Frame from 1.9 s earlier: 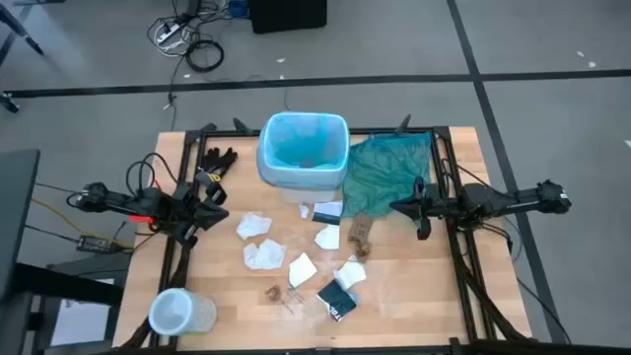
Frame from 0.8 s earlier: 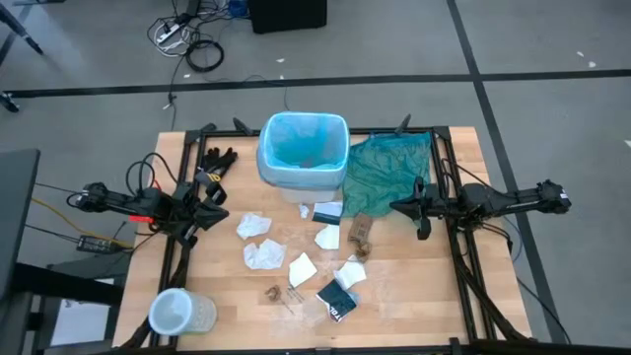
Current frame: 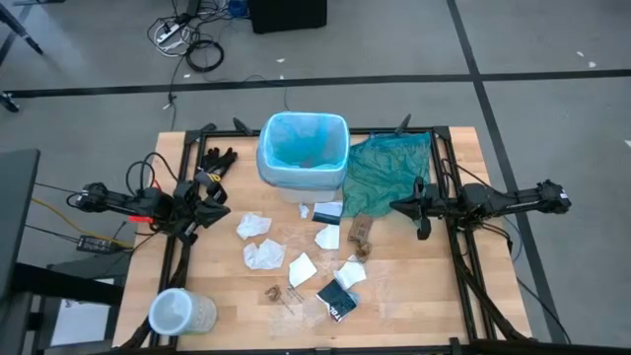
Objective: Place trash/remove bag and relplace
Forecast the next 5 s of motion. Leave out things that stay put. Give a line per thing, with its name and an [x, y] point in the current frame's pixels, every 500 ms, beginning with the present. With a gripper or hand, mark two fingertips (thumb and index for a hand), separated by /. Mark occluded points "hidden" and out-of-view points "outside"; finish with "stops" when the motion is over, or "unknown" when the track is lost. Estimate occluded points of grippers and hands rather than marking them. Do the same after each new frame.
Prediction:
small crumpled white tissue: [253, 226] [253, 226] [253, 226] [253, 226] [253, 226] [253, 226] [254, 226] [255, 226] hidden [276, 212] [286, 169]
robot's left gripper: [231, 212]/[230, 213] [223, 181]/[222, 182] [255, 216]/[255, 217] [250, 226]/[251, 233] [254, 222]/[257, 229] [245, 223]/[248, 230] [245, 221]/[249, 229] [249, 227]/[253, 235] [253, 237]/[254, 238] [280, 225]/[280, 226] [286, 155]/[286, 155]
robot's right gripper: [390, 204]/[390, 203] [399, 183]/[399, 183] [407, 187]/[407, 187] [396, 197]/[395, 193] [401, 189]/[399, 180] [385, 212]/[387, 202] [379, 221]/[381, 208] [379, 220]/[381, 208] [379, 219]/[380, 208] stops

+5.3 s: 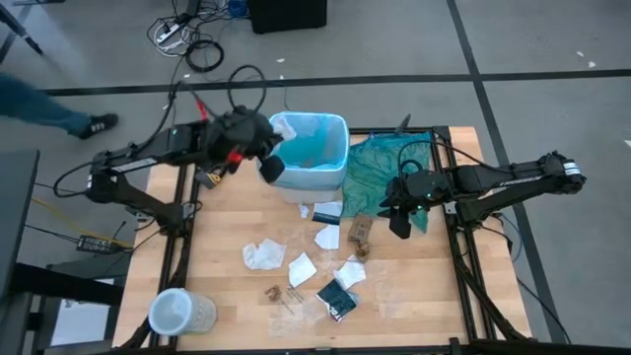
small crumpled white tissue: [282, 130] [296, 144] hidden hidden hidden hidden hidden hidden hidden hidden hidden
large crumpled white tissue: [264, 255] [264, 255] [264, 255] [264, 255] [265, 255] [266, 255] [267, 256] [269, 257] [270, 259] [271, 259] [285, 260]
passerby's hand: outside [136, 101]/[125, 109] [304, 52]/[299, 62] [440, 98]/[434, 109] outside outside outside outside outside outside outside
robot's left gripper: [284, 138]/[284, 138] [294, 143]/[296, 150] [290, 143]/[294, 155] [259, 212]/[261, 221] [260, 239]/[262, 246] [261, 245]/[264, 251] [266, 250]/[270, 254] [284, 249]/[285, 249] [270, 245]/[273, 249] [268, 246]/[273, 253] [280, 256]/[281, 256]

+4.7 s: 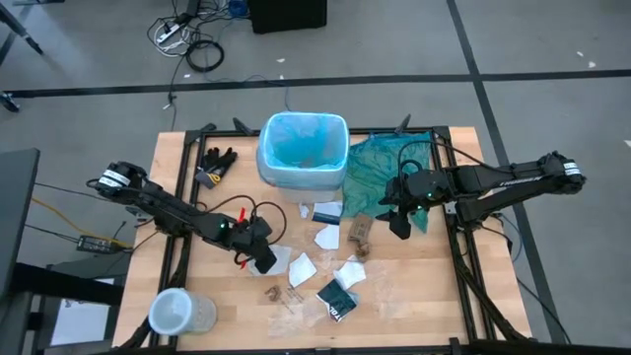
large crumpled white tissue: [271, 259] [295, 260] [298, 217] [301, 175] [302, 146] [302, 140] [304, 133] [304, 126] [312, 131] [319, 130] [316, 136]
white paper piece: [302, 269] [315, 273] stops
robot's left gripper: [267, 247]/[272, 255] [295, 252]/[295, 253] [322, 208]/[322, 208] [298, 130]/[298, 130] [299, 137]/[302, 144] [297, 131]/[300, 145] [294, 116]/[297, 131] [295, 114]/[299, 128] [305, 118]/[308, 133] [312, 120]/[315, 134] [312, 121]/[315, 136]
robot's right gripper: [375, 218]/[378, 205] [375, 212]/[377, 202] [375, 212]/[377, 202] [374, 209]/[376, 199] [370, 207]/[372, 197] [370, 210]/[372, 198] [370, 211]/[372, 200] [368, 210]/[370, 199] [356, 170]/[358, 163] [322, 144]/[322, 144] [314, 136]/[314, 136]

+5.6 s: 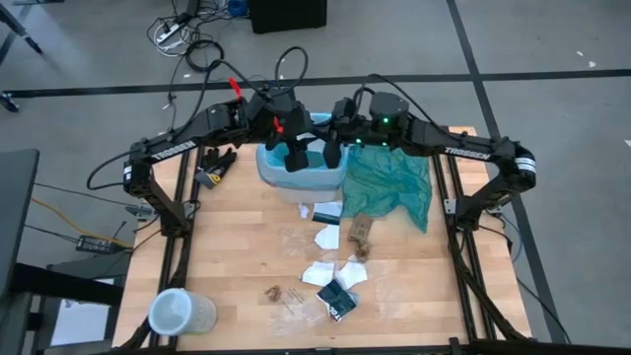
large crumpled white tissue: [313, 144] [311, 158] [311, 160] [311, 160] [311, 160] [311, 159] stops
robot's left gripper: [315, 124]/[318, 138] [314, 125]/[317, 139] [290, 104]/[295, 118] [266, 179]/[268, 190] [287, 207]/[290, 216] [300, 212]/[303, 222] [303, 211]/[306, 221] [305, 203]/[308, 213] [305, 209]/[308, 218] [307, 225]/[307, 226] [332, 225]/[332, 226]
robot's right gripper: [307, 128]/[307, 128] [317, 123]/[317, 123] [337, 115]/[337, 115] [397, 152]/[397, 152] [410, 167]/[410, 167] [420, 179]/[420, 179] [415, 187]/[415, 187] [414, 188]/[414, 188] [411, 192]/[411, 192] stops

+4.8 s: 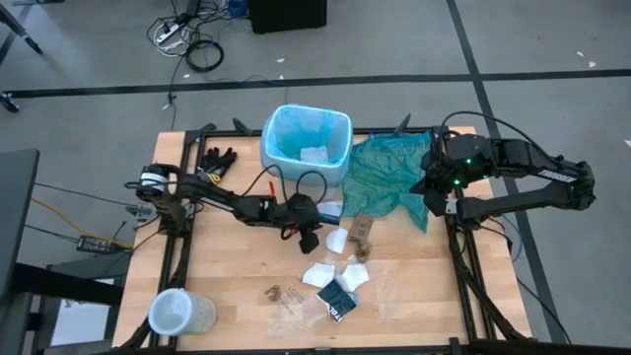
robot's left gripper: [322, 226]/[323, 227] [349, 214]/[349, 215] [343, 139]/[344, 140] [328, 123]/[328, 126] [320, 116]/[319, 125] [259, 119]/[259, 128] [256, 131]/[257, 139] stops
robot's right gripper: [409, 191]/[409, 191] [408, 186]/[408, 186] [396, 186]/[396, 186] [387, 190]/[387, 190] [371, 195]/[372, 189] [359, 228]/[360, 222] [365, 226]/[368, 219] [363, 221]/[367, 214] [362, 221]/[365, 215] [363, 223]/[366, 217] [363, 224]/[363, 224]

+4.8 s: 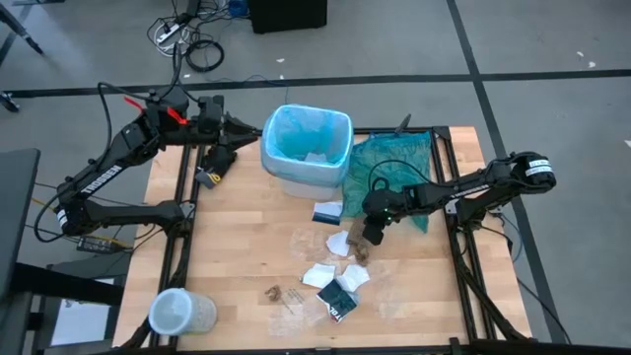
brown cardboard piece: [358, 232] [345, 230] [325, 200] [317, 177] [316, 168] [314, 159] stops
crumpled brown scrap: [361, 253] [361, 254] [360, 252] [360, 252] [360, 252] [360, 252] [360, 252] [360, 252] [358, 249] [356, 243] [347, 189]
robot's right gripper: [363, 223]/[363, 222] [349, 219]/[349, 219] [332, 200]/[332, 199] [336, 121]/[336, 121] [320, 125]/[322, 119] [357, 215]/[358, 204] [357, 246]/[364, 231] [358, 250]/[366, 238] [355, 252]/[361, 245] [355, 236]/[355, 235] [343, 186]/[343, 186]

